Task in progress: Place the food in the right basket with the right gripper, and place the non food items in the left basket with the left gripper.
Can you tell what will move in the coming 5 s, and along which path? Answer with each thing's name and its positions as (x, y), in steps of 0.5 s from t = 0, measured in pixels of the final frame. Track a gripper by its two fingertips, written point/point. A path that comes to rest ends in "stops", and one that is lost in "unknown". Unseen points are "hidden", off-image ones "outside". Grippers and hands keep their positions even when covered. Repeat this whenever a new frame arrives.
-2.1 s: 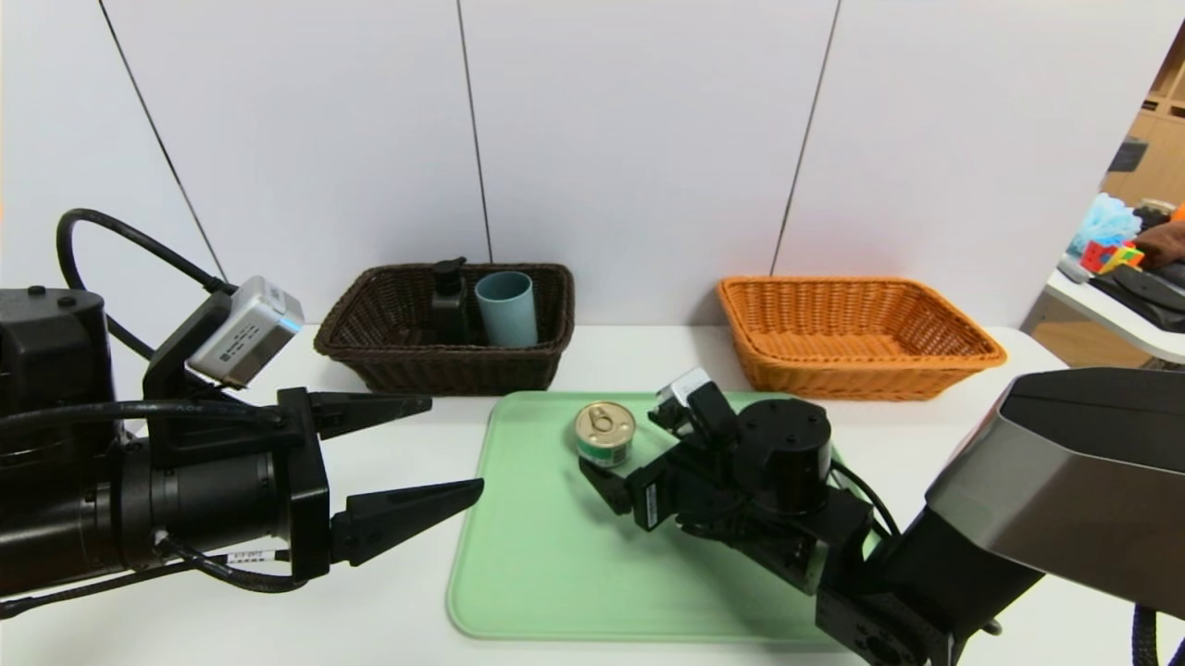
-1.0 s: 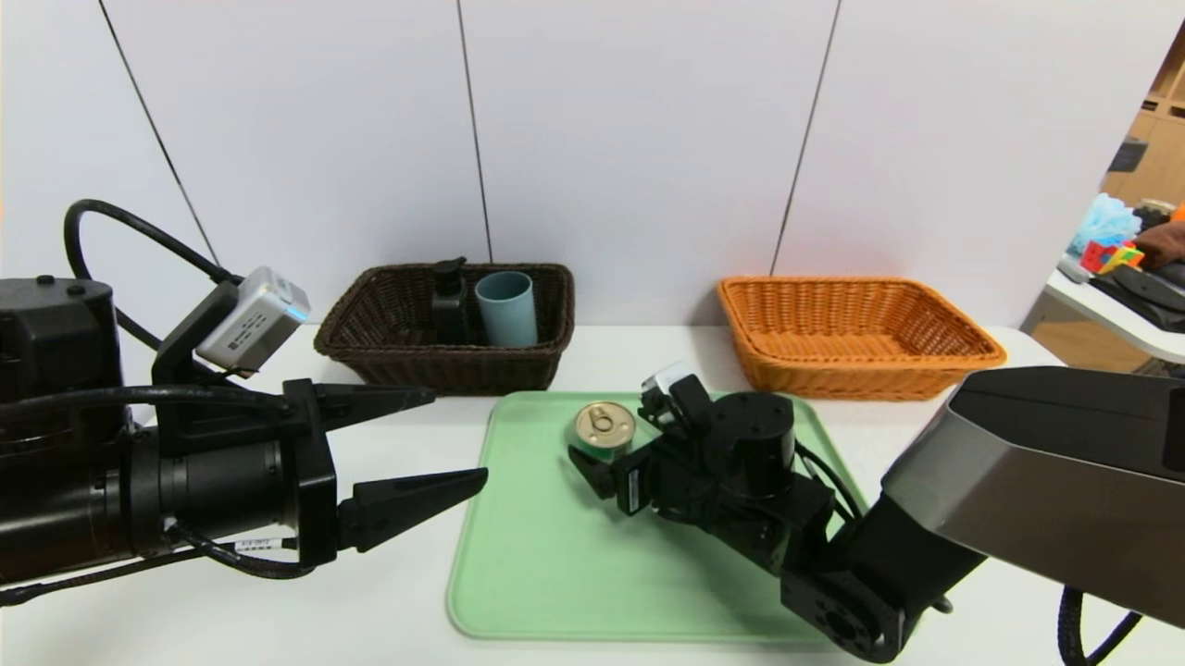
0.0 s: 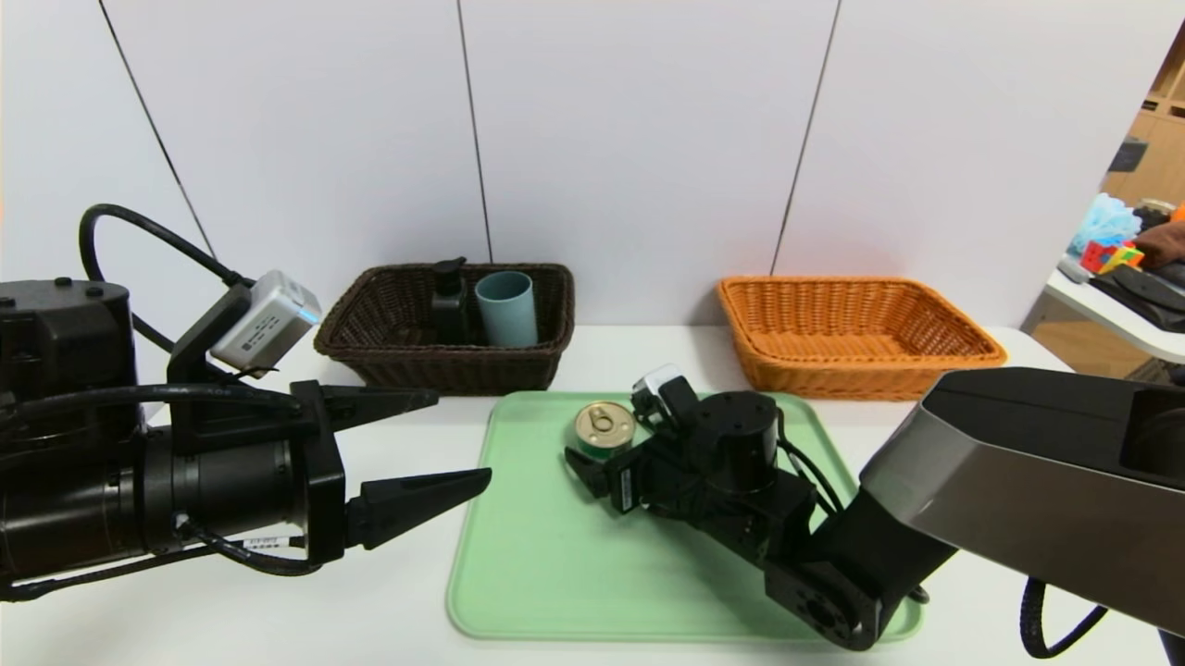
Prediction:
small green can with gold lid: (604, 433) (604, 433) (611, 427) (615, 423) (672, 353) (730, 296) (787, 285) (826, 285) (827, 301) stops
robot's right gripper: (574, 433)/(642, 400) (574, 430)/(643, 397) (589, 423)/(628, 404) (590, 419)/(629, 401) (620, 367)/(660, 354) (713, 274)/(755, 268) (797, 247)/(840, 245) (816, 272)/(858, 271) (818, 287)/(859, 287) stops

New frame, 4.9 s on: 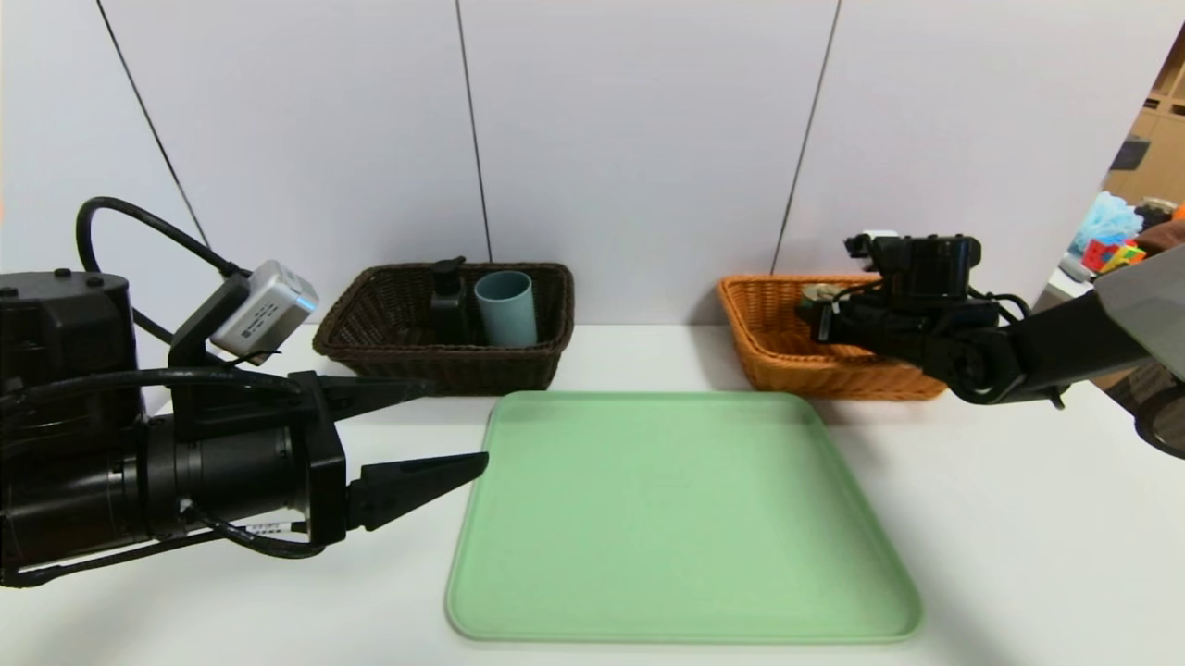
small green can with gold lid: (822, 303) (820, 303) (825, 323) (828, 337) stops
robot's left gripper: (428, 378)/(487, 442) (428, 377)/(487, 442) (427, 377)/(485, 441) (426, 373)/(485, 437) (392, 337)/(455, 393) (309, 319)/(388, 372) (159, 330)/(278, 358) outside/(152, 420) outside/(30, 492) outside/(4, 577) outside/(0, 619)
robot's right gripper: (816, 292)/(855, 291) (815, 290)/(854, 290) (806, 290)/(862, 290) (802, 285)/(869, 286) (812, 261)/(888, 265) (871, 252)/(964, 255) (995, 255)/(1116, 256) (1178, 303)/outside outside outside outside

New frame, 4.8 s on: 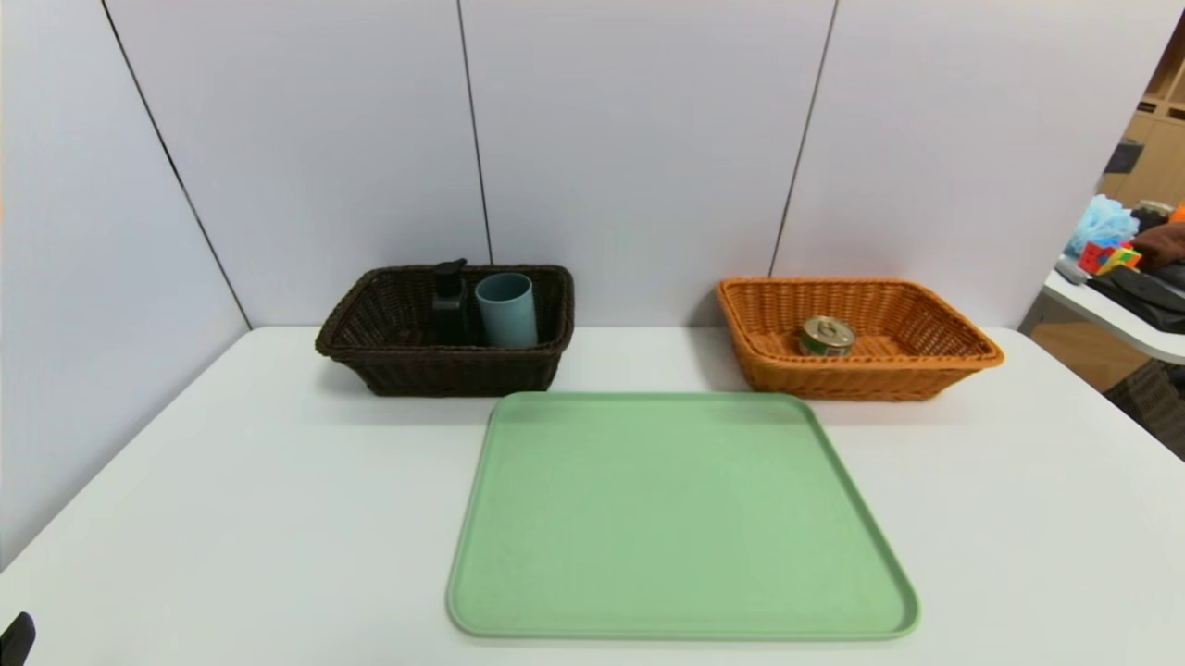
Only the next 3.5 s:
robot's left gripper: outside outside outside/(8, 653) outside outside outside stops

